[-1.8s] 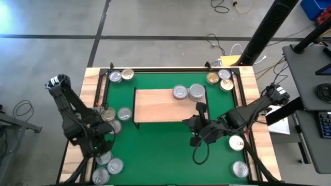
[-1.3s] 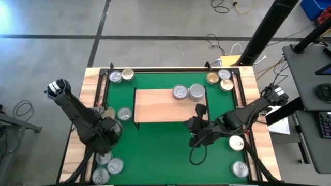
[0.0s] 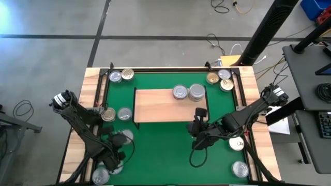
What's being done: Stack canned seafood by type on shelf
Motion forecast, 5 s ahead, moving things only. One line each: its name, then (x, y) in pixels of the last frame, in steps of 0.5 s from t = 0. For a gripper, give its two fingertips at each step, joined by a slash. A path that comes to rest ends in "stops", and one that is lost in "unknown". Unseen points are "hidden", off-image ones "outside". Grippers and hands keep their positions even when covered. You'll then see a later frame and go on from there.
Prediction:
silver can with red label: (126, 137) (128, 139) (130, 141) (148, 164) (148, 164) (159, 155) (166, 149) stops
robot's left gripper: (120, 139)/(120, 140) (118, 129)/(118, 129) (127, 134)/(127, 135) (133, 155)/(133, 156) (137, 173)/(137, 173) (145, 167)/(145, 167) (154, 150)/(154, 150) (153, 155)/(153, 155) (160, 151)/(160, 151) (154, 152)/(154, 152) (150, 143)/(151, 152)
robot's right gripper: (186, 128)/(186, 127) (190, 139)/(190, 139) (191, 141)/(191, 141) (192, 142)/(192, 142) (192, 142)/(192, 142) (193, 143)/(193, 143) (187, 153)/(187, 153) (179, 142)/(179, 142) (173, 155)/(173, 154) (181, 153)/(181, 153) (183, 155)/(183, 155)

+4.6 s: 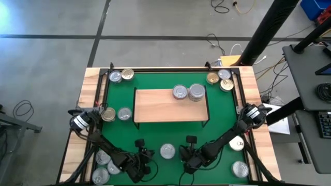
silver can with red label: (168, 151) (168, 151) (168, 151) (168, 151) (168, 151) (172, 154) (173, 155) stops
robot's left gripper: (154, 152)/(154, 154) (149, 142)/(150, 152) (153, 146)/(154, 158) (157, 149)/(159, 161) (162, 149)/(164, 161) (168, 151)/(170, 163) (169, 150)/(171, 162) stops
robot's right gripper: (182, 153)/(182, 153) (183, 155)/(183, 154) (181, 162)/(180, 150) (178, 154)/(179, 141) (175, 150)/(176, 137) (176, 152)/(177, 139) (177, 152)/(178, 139) (177, 152)/(178, 139) (177, 152)/(177, 139) (178, 151)/(178, 138) (189, 154)/(189, 140)

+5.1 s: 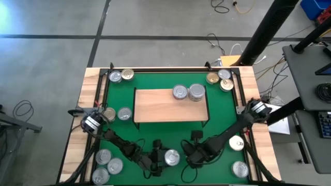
silver can with red label: (172, 158) (171, 133) (172, 112) (178, 95) (181, 86) (181, 88) stops
robot's left gripper: (171, 151)/(171, 165) (168, 136)/(167, 152) (172, 97)/(170, 110) (177, 80)/(175, 92) (179, 83)/(177, 94) (180, 85)/(178, 97) (176, 87)/(175, 98) (166, 93)/(163, 107) (145, 116)/(143, 131) (120, 119)/(121, 134) (120, 118)/(122, 129)
robot's right gripper: (190, 156)/(190, 142) (191, 154)/(189, 138) (184, 120)/(185, 105) (181, 90)/(183, 81) (178, 86)/(178, 83) (177, 88)/(177, 87) (179, 90)/(179, 89) (178, 88)/(178, 88) (176, 96)/(176, 95) (180, 121)/(180, 120) (186, 141)/(186, 140)

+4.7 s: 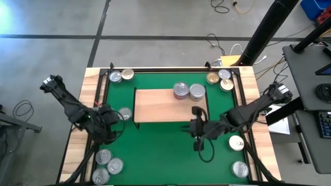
silver can: (125, 114) (125, 114) (125, 114) (126, 119) (128, 131) (130, 144) (141, 153) (159, 158) (159, 159) stops
robot's left gripper: (120, 119)/(122, 132) (120, 114)/(124, 124) (123, 116)/(125, 121) (126, 113)/(126, 113) (125, 115)/(125, 115) (124, 141)/(124, 141) (139, 156)/(139, 156) (159, 159)/(159, 159) (139, 163)/(139, 163) (145, 159)/(144, 164) (152, 153)/(152, 167)
robot's right gripper: (180, 129)/(180, 128) (190, 149)/(190, 148) (195, 162)/(195, 161) (195, 163)/(195, 162) (194, 162)/(194, 161) (194, 166)/(195, 165) (187, 165)/(188, 164) (178, 166)/(179, 164) (173, 166)/(174, 154) (169, 168)/(170, 153) (163, 161)/(163, 147)

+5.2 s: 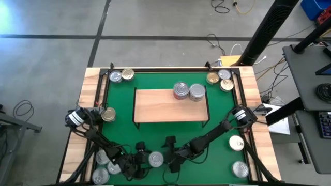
silver can: (156, 159) (158, 159) (159, 160) (159, 160) (160, 160) (162, 160) (163, 159) (161, 153) (159, 138) (158, 124) (157, 112)
robot's left gripper: (153, 153)/(152, 167) (157, 152)/(157, 166) (158, 154)/(156, 169) (158, 154)/(157, 168) (160, 153)/(158, 167) (164, 153)/(161, 168) (165, 150)/(163, 164) (160, 152)/(157, 166) (154, 146)/(153, 161) (151, 117)/(157, 131) (155, 107)/(161, 119)
robot's right gripper: (161, 160)/(160, 146) (161, 159)/(157, 146) (162, 161)/(159, 148) (162, 161)/(160, 148) (162, 161)/(160, 148) (161, 161)/(160, 147) (165, 160)/(165, 146) (178, 161)/(182, 148) (177, 164)/(184, 152) (168, 143)/(175, 129) (162, 118)/(167, 108)

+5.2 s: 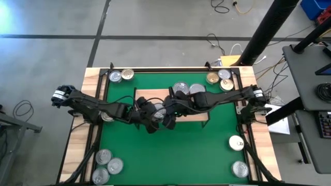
silver can: (159, 111) (159, 110) (159, 110) (160, 109) (160, 108) (163, 107) (165, 100) (165, 93) stops
robot's left gripper: (155, 106)/(161, 119) (155, 105)/(161, 118) (147, 108)/(151, 122) (145, 103)/(148, 116) (155, 112)/(155, 112) (159, 109)/(159, 109) (163, 97)/(163, 97) (162, 92)/(162, 92) (163, 93)/(163, 93) (150, 132)/(150, 132) (129, 171)/(129, 171)
robot's right gripper: (163, 114)/(166, 107) (161, 112)/(162, 110) (163, 110)/(163, 110) (163, 104)/(163, 104) (170, 114)/(170, 114) (178, 122)/(178, 122) (184, 125)/(184, 125) (192, 117)/(192, 117) (201, 115)/(201, 115) (205, 112)/(205, 112) (205, 109)/(205, 109)

